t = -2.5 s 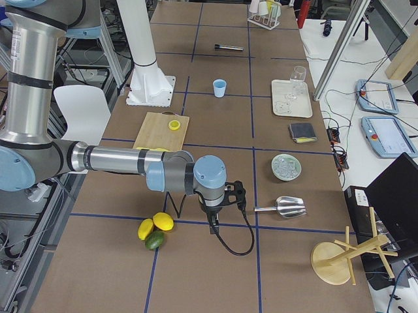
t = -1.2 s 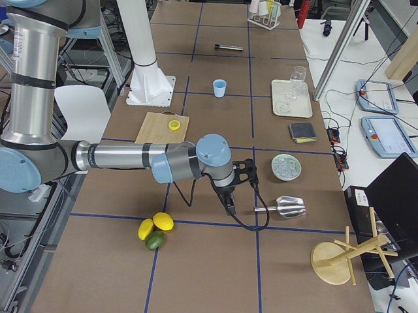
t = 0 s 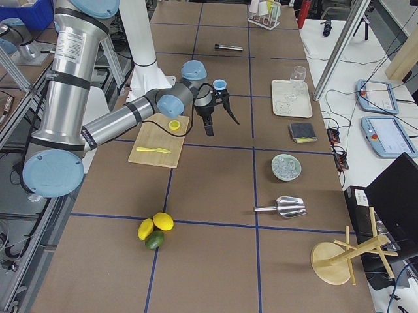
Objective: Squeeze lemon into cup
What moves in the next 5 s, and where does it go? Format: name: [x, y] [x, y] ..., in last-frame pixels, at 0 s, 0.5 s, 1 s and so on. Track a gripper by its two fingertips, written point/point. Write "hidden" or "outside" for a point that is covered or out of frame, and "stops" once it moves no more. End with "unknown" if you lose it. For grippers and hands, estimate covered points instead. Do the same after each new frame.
robot's right gripper: [210, 121]/[213, 136] [193, 112]/[192, 126] [179, 112]/[177, 125] [176, 113]/[174, 125] [176, 118]/[174, 130] [176, 121]/[174, 132] [176, 122]/[174, 132] [175, 122]/[174, 132] [175, 122]/[174, 131] [175, 122]/[174, 130] [177, 119]/[176, 124]

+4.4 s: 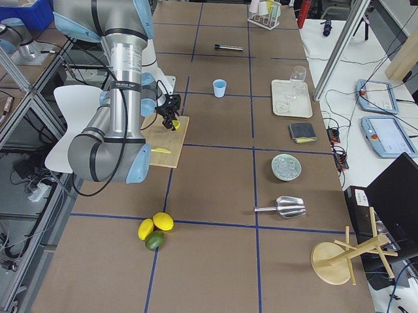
yellow lemon slice: [175, 124] [176, 118] [179, 115] [185, 107] [195, 86] [208, 79] [221, 71] hidden hidden hidden hidden
robot's right gripper: [175, 122]/[174, 130] [176, 120]/[175, 125] [179, 119]/[179, 121] [186, 109]/[186, 111] [195, 86]/[194, 88] [211, 73]/[211, 75] [223, 75]/[223, 76] [221, 79]/[221, 81] [220, 79]/[220, 84] [219, 74]/[218, 83] [226, 74]/[227, 84]

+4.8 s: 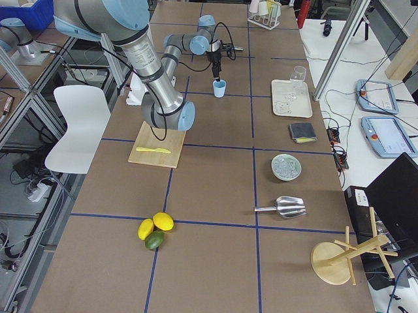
robot's left gripper: outside outside outside [249, 7]/[242, 11] [248, 21]/[243, 25] [248, 31]/[245, 38] [243, 41]/[240, 47] [239, 48]/[238, 52] [238, 49]/[236, 53] [237, 51]/[236, 53] [239, 48]/[238, 50]
robot's right gripper: [221, 72]/[220, 82] [238, 83]/[241, 93] [250, 111]/[257, 124] [241, 157]/[249, 173] [234, 174]/[239, 191] [229, 178]/[233, 197] [224, 182]/[227, 202] stops

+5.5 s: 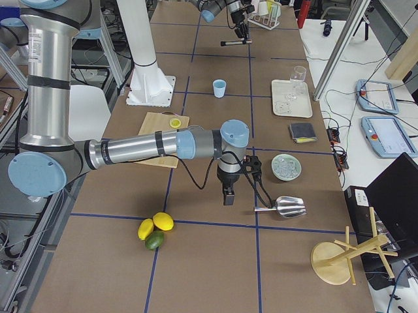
steel muddler with black tip: [236, 43] [233, 47] [230, 51] [227, 55] [225, 61] [223, 68] [222, 73] [222, 76] [226, 65] [235, 53] [240, 44]
robot's left gripper: [245, 45]/[243, 46] [247, 37]/[244, 38] [241, 41]/[237, 40] [231, 51]/[226, 51] [224, 59]/[220, 60] [226, 64]/[221, 65] [227, 71]/[223, 72] [226, 71]/[222, 72] [230, 59]/[225, 60] [243, 50]/[239, 51] [252, 39]/[249, 41]
robot's right gripper: [223, 184]/[226, 204] [224, 185]/[226, 205] [222, 189]/[223, 210] [212, 196]/[213, 219] [211, 198]/[211, 221] stops

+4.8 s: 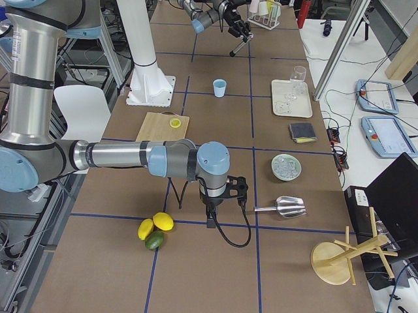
steel muddler with black tip: [241, 46] [238, 41] [236, 37] [233, 32] [231, 36] [229, 40] [227, 44] stops
robot's left gripper: [249, 42]/[245, 43] [256, 36]/[253, 38] [249, 34]/[247, 36] [242, 34]/[241, 37] [241, 36]/[241, 39] [238, 42]/[238, 44] [235, 46]/[235, 49] [236, 47]/[235, 50] [239, 39]/[236, 47] [252, 7]/[247, 16] outside

